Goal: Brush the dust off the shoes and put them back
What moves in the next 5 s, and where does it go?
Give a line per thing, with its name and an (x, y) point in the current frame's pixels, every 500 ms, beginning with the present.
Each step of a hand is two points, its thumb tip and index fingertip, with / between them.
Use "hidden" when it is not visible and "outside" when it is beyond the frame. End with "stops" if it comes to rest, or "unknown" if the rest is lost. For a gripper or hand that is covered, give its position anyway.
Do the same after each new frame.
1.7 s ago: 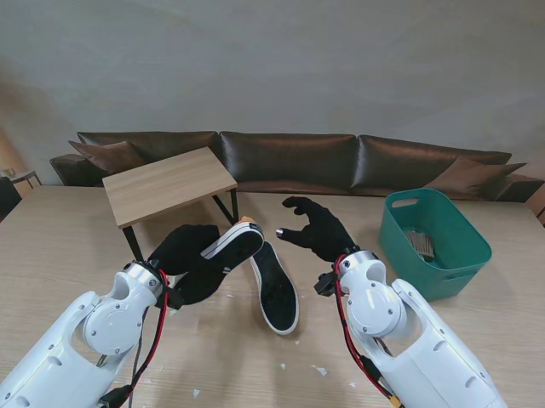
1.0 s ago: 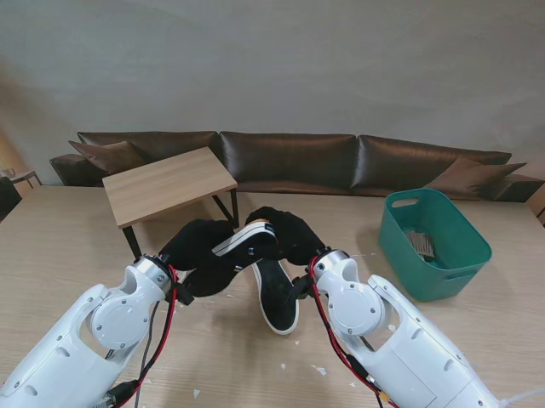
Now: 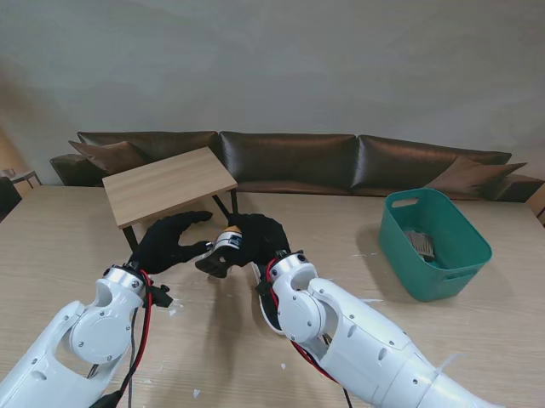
yellow canvas sneaker: (222, 252) (223, 248) (216, 261) (206, 283) (204, 293) (203, 298) stops
left hand: (210, 246)/(212, 214) (196, 247)/(195, 218) (185, 247)/(182, 223) (178, 248)/(175, 227) (180, 252)/(176, 232) (184, 256)/(181, 237) (185, 258)/(181, 238) (185, 258)/(182, 238) (187, 258)/(184, 240) (191, 273)/(189, 254) (182, 299)/(188, 279)
right hand: (221, 259)/(229, 221) (213, 254)/(218, 219) (202, 279)/(201, 243) (192, 320)/(184, 280) (189, 339)/(180, 301) (189, 341)/(177, 313) (188, 334)/(177, 309) (185, 318)/(180, 296) (196, 299)/(192, 273) (249, 285)/(246, 259) (283, 274)/(282, 249)

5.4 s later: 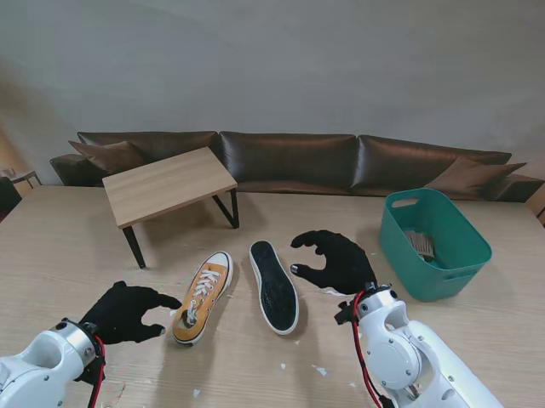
yellow canvas sneaker: (203, 298) (203, 298) (203, 299) (203, 300) (203, 302) (203, 299) (203, 286) (206, 260) (215, 224) (204, 184) (177, 170)
left hand: (164, 331)/(181, 306) (163, 341)/(186, 325) (175, 347)/(190, 325) (178, 351)/(188, 325) (181, 351)/(192, 323) (181, 342)/(190, 315) (185, 323)/(190, 296) (192, 297)/(194, 268) (199, 263)/(201, 234) (192, 224)/(190, 197) (172, 208)/(167, 182)

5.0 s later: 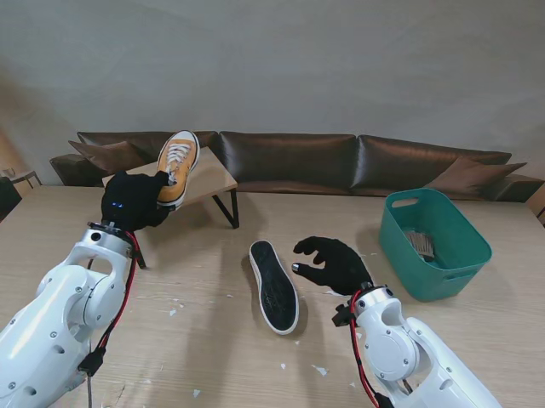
yellow canvas sneaker: (177, 170) (153, 178) (146, 181) stops
left hand: (172, 208)/(167, 182) (153, 212)/(148, 186) (147, 214)/(141, 189) (146, 215)/(138, 190) (149, 215)/(138, 185) (163, 210)/(147, 168) (204, 237)/(195, 200) (237, 263)/(232, 231) (233, 274)/(227, 249) (225, 272)/(218, 249) (221, 271)/(215, 249)
right hand: (293, 268)/(294, 251) (292, 270)/(292, 254) (291, 271)/(291, 255) (290, 271)/(290, 256) (290, 273)/(289, 258) (290, 273)/(289, 258) (291, 272)/(291, 258) (292, 272)/(294, 258) (284, 269)/(295, 255) (267, 258)/(287, 243) (260, 268)/(282, 253)

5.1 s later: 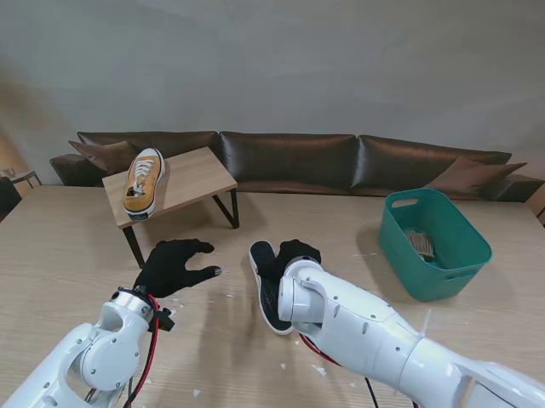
yellow canvas sneaker: (275, 286) (272, 290) (272, 292) (272, 293) (271, 287) (268, 279) (264, 276) (262, 278) (265, 273) (267, 258) (267, 248)
left hand: (221, 270)/(214, 249) (220, 270)/(213, 249) (220, 270)/(213, 254) (222, 267)/(216, 256) (231, 259)/(229, 244) (244, 255)/(243, 235) (249, 250)/(251, 235) (258, 254)/(256, 236) (268, 256)/(262, 232) (268, 253)/(262, 226) (265, 253)/(262, 229)
right hand: (258, 270)/(280, 255) (254, 278)/(272, 256) (255, 282)/(271, 258) (257, 282)/(272, 259) (258, 277)/(274, 255) (258, 269)/(274, 249) (256, 268)/(272, 248) (257, 271)/(273, 250) (262, 270)/(278, 250) (263, 266)/(278, 238) (269, 263)/(273, 227)

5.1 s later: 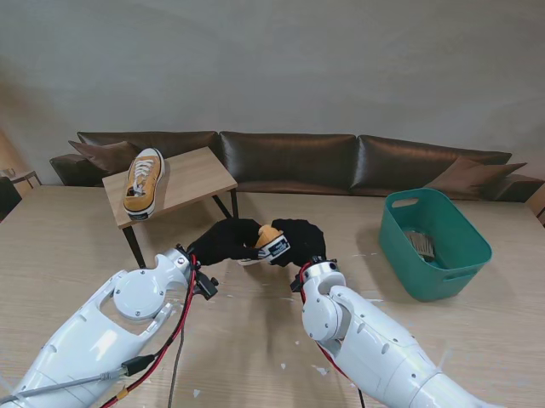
yellow canvas sneaker: (267, 246) (269, 259) (268, 271) (260, 280) (255, 290) stops
left hand: (264, 253)/(262, 229) (268, 264)/(267, 244) (275, 281)/(267, 256) (268, 299)/(262, 273) (260, 319)/(259, 299) (258, 322)/(261, 303) (257, 322)/(263, 303) (240, 302)/(243, 280) (219, 296)/(219, 275) (214, 297)/(213, 275) (213, 297)/(212, 275)
right hand: (270, 263)/(272, 225) (278, 276)/(272, 239) (281, 293)/(269, 254) (271, 310)/(262, 266) (278, 309)/(267, 264) (279, 302)/(270, 258) (279, 294)/(271, 251) (271, 296)/(267, 262) (252, 330)/(250, 305) (248, 339)/(248, 315) (249, 339)/(248, 316)

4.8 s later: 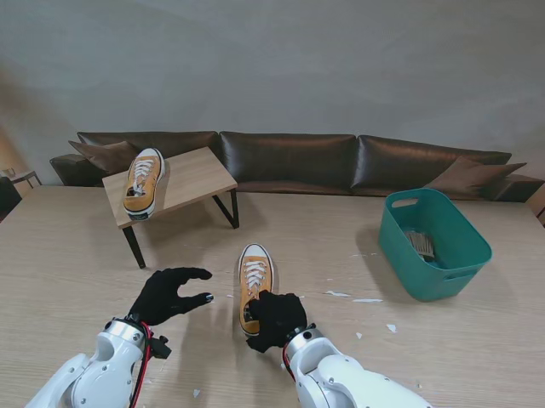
yellow canvas sneaker: (255, 291) (263, 290) (273, 290) (286, 281) (300, 264) (299, 239) (278, 213) (255, 190) (238, 180) (222, 174) (210, 174)
left hand: (213, 298)/(211, 275) (213, 296)/(212, 275) (213, 295)/(211, 275) (213, 294)/(211, 275) (214, 293)/(212, 276) (215, 293)/(212, 276) (209, 289)/(205, 274) (203, 286)/(198, 272) (201, 286)/(195, 274) stops
right hand: (248, 341)/(249, 315) (250, 338)/(250, 314) (265, 337)/(258, 310) (279, 325)/(267, 297) (287, 303)/(273, 275) (288, 278)/(272, 251) (267, 254)/(253, 226) (246, 231)/(231, 203) (229, 220)/(213, 193) (214, 213)/(197, 187) (201, 213)/(185, 188)

